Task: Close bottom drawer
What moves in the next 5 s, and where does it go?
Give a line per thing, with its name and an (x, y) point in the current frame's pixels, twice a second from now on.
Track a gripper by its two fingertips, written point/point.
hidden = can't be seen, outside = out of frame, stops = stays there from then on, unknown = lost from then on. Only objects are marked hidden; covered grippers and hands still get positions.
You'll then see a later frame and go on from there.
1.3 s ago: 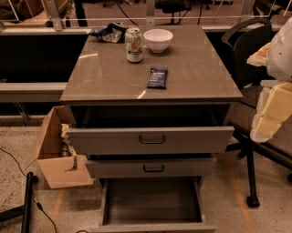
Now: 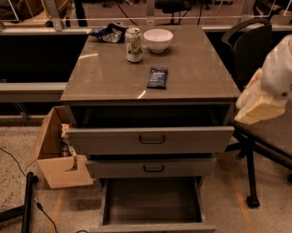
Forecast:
robot gripper with yellowish fingers: (238, 120)/(238, 106) (217, 155)/(219, 147) (201, 182)/(203, 176) (191, 198)/(194, 192) (194, 212)/(196, 206) (196, 225)/(198, 219) (197, 214)/(199, 209) (195, 212)/(197, 208) (199, 214)/(202, 209) (202, 218)/(204, 213) (199, 224)/(202, 221)

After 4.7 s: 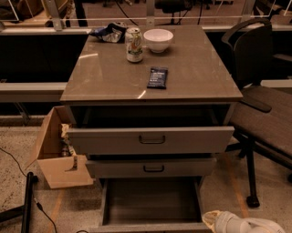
gray drawer with black handle: (152, 208) (152, 208) (152, 208) (152, 208) (152, 207) (152, 200) (151, 193) (151, 187) (151, 182) (151, 179) (150, 177)
robot gripper with yellowish fingers: (203, 219)/(205, 215) (198, 226)/(201, 224) (193, 231)/(196, 231) outside (186, 231)/(189, 231) (183, 223)/(187, 221) (181, 213)/(184, 210) (179, 204)/(181, 202) (177, 198)/(180, 195) (177, 191)/(179, 189) (179, 190)/(181, 187)

